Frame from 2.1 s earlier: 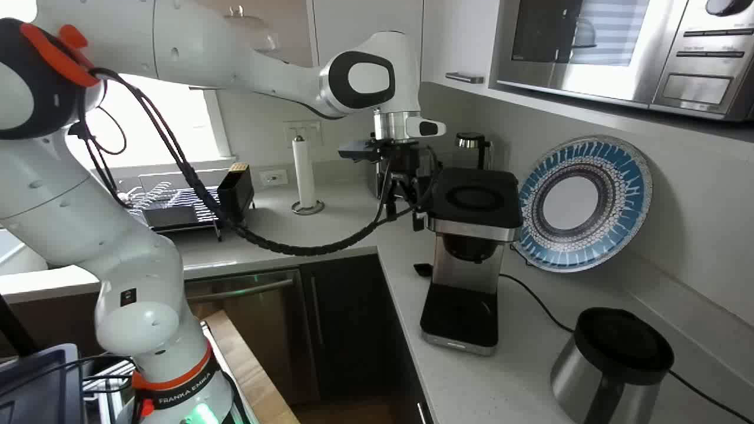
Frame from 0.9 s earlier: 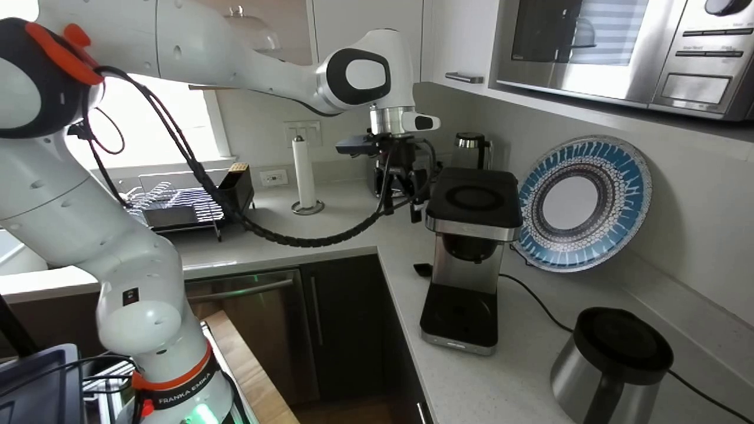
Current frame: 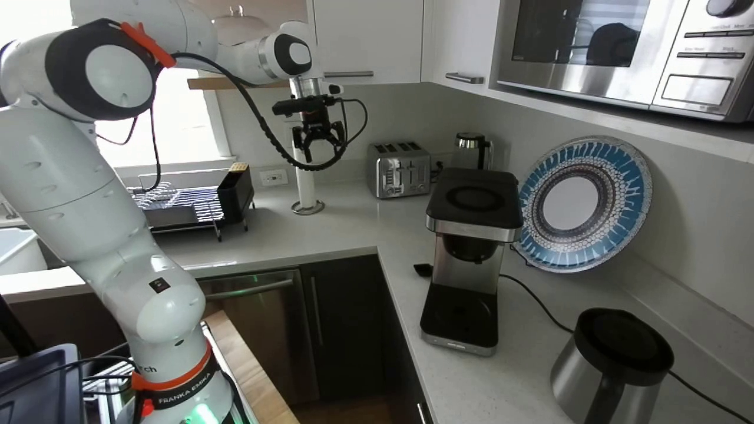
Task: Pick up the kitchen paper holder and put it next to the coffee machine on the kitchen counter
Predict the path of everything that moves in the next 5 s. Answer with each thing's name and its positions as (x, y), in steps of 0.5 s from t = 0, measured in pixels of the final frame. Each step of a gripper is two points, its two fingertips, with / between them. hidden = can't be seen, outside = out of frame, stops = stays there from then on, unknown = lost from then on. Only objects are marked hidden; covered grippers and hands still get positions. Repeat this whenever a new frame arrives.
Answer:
gripper: (339, 160)/(312, 162) (333, 140)/(307, 145) (333, 138)/(307, 143) (323, 136)/(299, 138) (304, 145)/(282, 143) (297, 146)/(274, 144) (295, 140)/(275, 135) (303, 136)/(286, 131) (306, 137)/(289, 134) (308, 135)/(296, 134) (307, 134)/(297, 132)

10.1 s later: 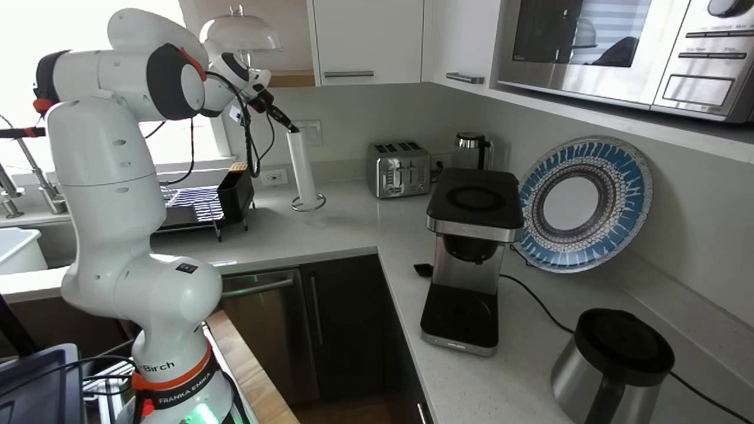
white paper towel roll on metal holder: (303, 170) (313, 168) (321, 168) (326, 169) (340, 168) (370, 163) (394, 173) (408, 192) (413, 198) (416, 202) (419, 205)
gripper: (296, 129)/(295, 129) (299, 129)/(298, 128) (317, 116)/(315, 116) (315, 121)/(313, 121) (331, 120)/(329, 120) (363, 115)/(362, 114) (388, 125)/(387, 124) (407, 145)/(405, 143) (413, 152)/(411, 151) (417, 154)/(415, 153) (421, 161)/(420, 160)

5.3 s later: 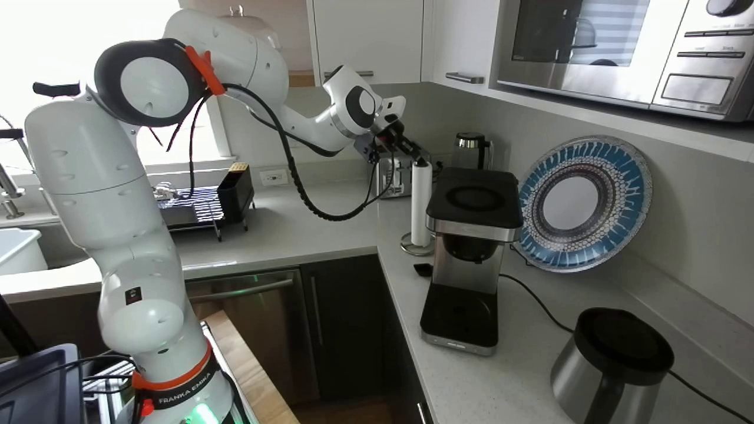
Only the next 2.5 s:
gripper: (423, 163)/(421, 162) (426, 154)/(419, 149) (397, 156)/(386, 147) (352, 164)/(349, 153) (339, 142)/(332, 129) unknown

